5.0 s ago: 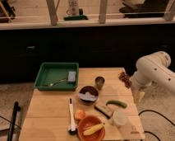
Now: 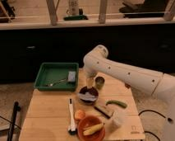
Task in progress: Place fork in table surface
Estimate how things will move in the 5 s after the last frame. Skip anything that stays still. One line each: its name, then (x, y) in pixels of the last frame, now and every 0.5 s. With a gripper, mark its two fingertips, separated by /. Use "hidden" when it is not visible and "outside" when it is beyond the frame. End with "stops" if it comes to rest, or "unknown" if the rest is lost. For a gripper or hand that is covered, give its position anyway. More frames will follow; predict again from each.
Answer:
robot's right gripper: (89, 88)/(84, 71) (85, 86)/(80, 69) (80, 83)/(75, 67) (76, 82)/(71, 67) (73, 83)/(68, 67) (72, 83)/(67, 68) (71, 83)/(66, 69) (69, 83)/(63, 69) (64, 82)/(57, 69) (61, 84)/(53, 73) (60, 88)/(53, 77)

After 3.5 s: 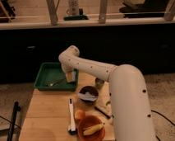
robot's right gripper: (69, 83)/(63, 69) (64, 82)/(57, 69) (61, 84)/(53, 73) (60, 88)/(53, 77) (58, 90)/(53, 82) (56, 87)/(54, 85) (55, 86)/(55, 85) (56, 86)/(55, 85) (54, 81)/(53, 80) (53, 78)/(52, 77) (56, 80)/(55, 78)

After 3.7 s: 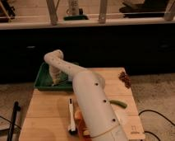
metal fork: (57, 83) (57, 82) (58, 81) (58, 79) (58, 78) (60, 78) (60, 78) (56, 84) (52, 90) (48, 96) (49, 102)
robot's right gripper: (56, 85)/(55, 84) (53, 79)/(53, 78) (53, 79)/(52, 77) (57, 81)/(55, 78) (58, 80)/(57, 79) (60, 81)/(59, 80) (60, 81)/(59, 80) (57, 83)/(56, 82) (54, 88)/(53, 87) (50, 97)/(48, 96) (49, 102)/(47, 102)

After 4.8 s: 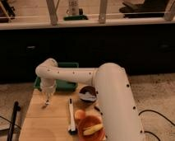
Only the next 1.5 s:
metal fork: (49, 100) (49, 105) stops
robot's right gripper: (49, 101)/(47, 100) (50, 104)/(48, 104) (49, 105)/(48, 105) (54, 106)/(43, 104)

